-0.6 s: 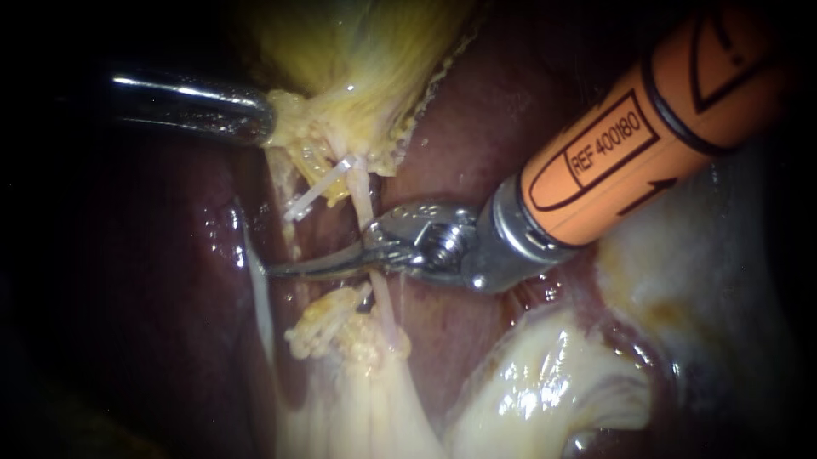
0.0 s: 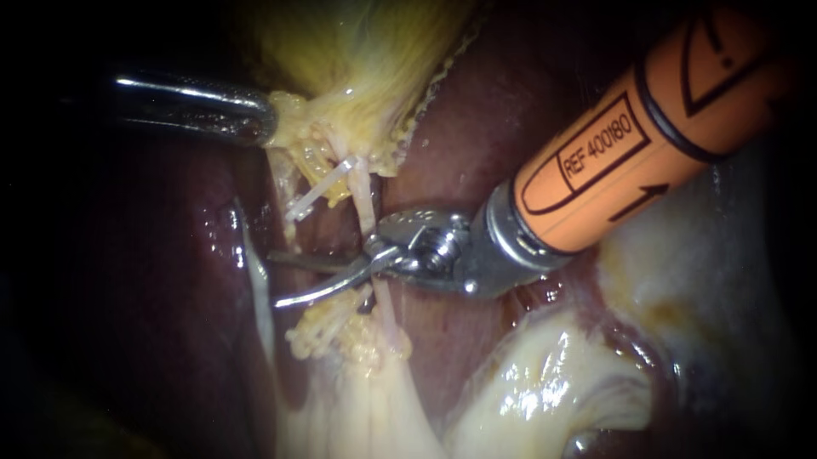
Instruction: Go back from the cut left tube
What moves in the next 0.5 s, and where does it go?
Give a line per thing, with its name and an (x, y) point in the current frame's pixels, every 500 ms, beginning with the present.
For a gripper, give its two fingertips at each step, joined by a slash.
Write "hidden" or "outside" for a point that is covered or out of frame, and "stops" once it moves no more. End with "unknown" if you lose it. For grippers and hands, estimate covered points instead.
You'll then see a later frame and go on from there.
right gripper: (269, 256)/(274, 305) (364, 231)/(369, 302)

